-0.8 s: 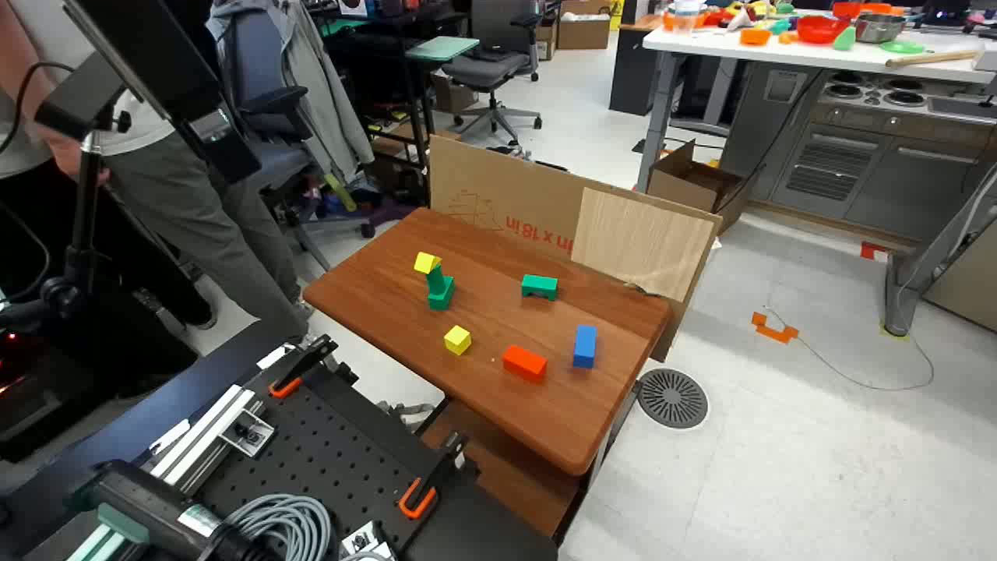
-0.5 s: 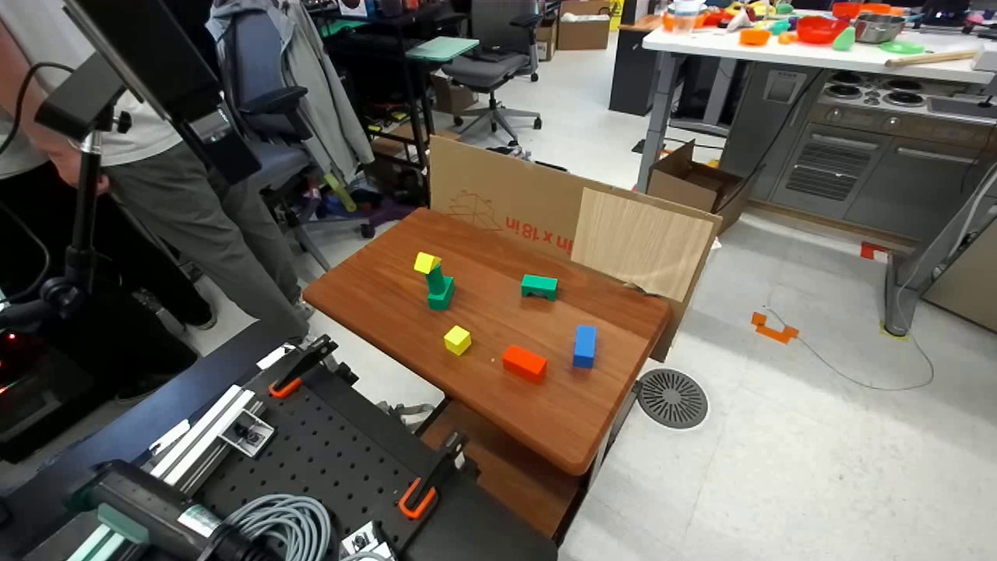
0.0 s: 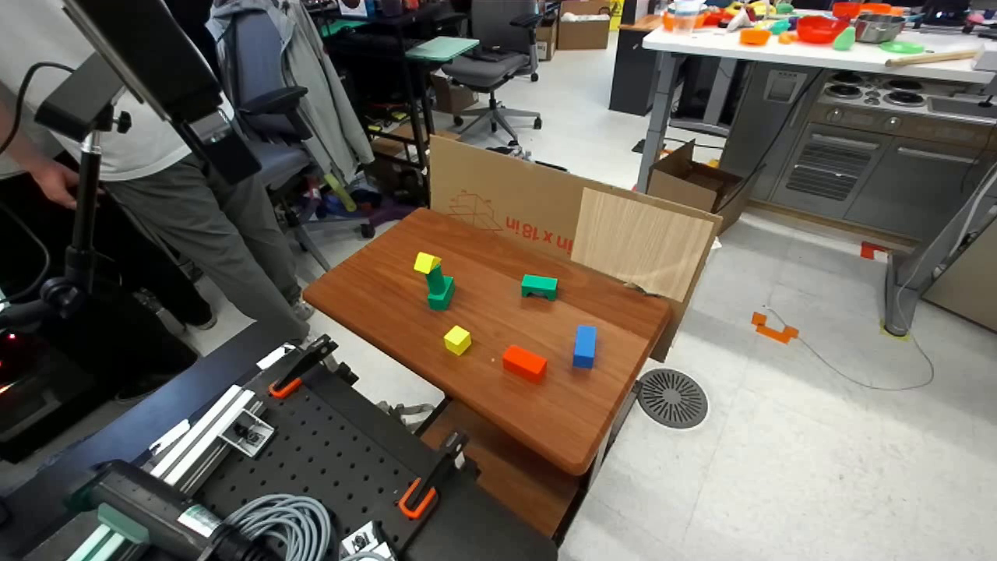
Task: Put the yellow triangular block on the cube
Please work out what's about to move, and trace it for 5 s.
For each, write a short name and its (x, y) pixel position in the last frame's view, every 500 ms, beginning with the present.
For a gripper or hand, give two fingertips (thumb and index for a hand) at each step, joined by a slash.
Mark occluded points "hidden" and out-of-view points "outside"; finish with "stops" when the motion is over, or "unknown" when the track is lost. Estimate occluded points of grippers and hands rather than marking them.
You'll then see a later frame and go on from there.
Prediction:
bystander's hand: (87, 187)/(78, 209) (94, 191)/(85, 210) (102, 195)/(92, 212) (107, 198)/(98, 214) (107, 198)/(98, 214) (107, 198)/(98, 214) (106, 197)/(97, 212) (89, 189)/(81, 209) (86, 186)/(79, 207) stops
gripper: (247, 174)/(219, 154) (296, 234)/(258, 206) (374, 317)/(327, 287) (420, 328)/(374, 300) (438, 313)/(395, 286) (442, 285)/(399, 261) (438, 273)/(395, 250) (434, 266)/(395, 244) (437, 256)/(399, 237) (438, 264)/(402, 244) (441, 266)/(408, 248)

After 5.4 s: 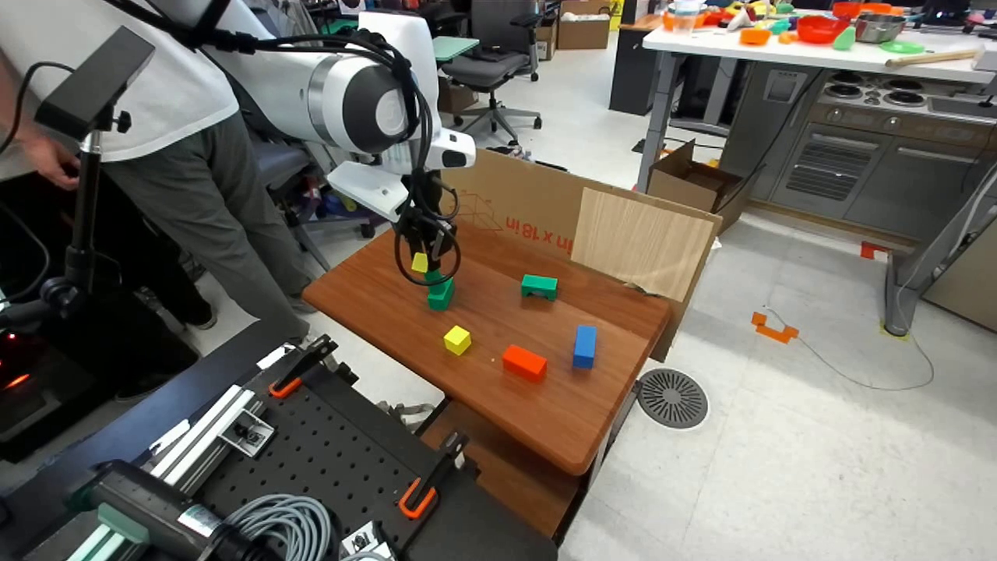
yellow triangular block: (424, 263) (430, 266) (435, 269) (447, 316) (460, 332) (459, 335) (454, 332) (449, 329) (449, 328) (456, 328) (460, 332)
bystander's hand: (83, 165)/(75, 189) outside outside outside (86, 144)/(80, 158) (87, 149)/(83, 165) (86, 147)/(82, 161) (86, 144)/(81, 158) (87, 146)/(81, 160) (105, 153)/(96, 170) (140, 157)/(125, 176)
gripper: (435, 267)/(419, 258) (433, 261)/(420, 254) (447, 268)/(432, 259) (462, 324)/(447, 313) (474, 340)/(459, 329) (472, 342)/(457, 332) (466, 337)/(451, 327) (459, 335)/(445, 326) (459, 333)/(444, 324) (468, 333)/(453, 325) (480, 343)/(446, 323)

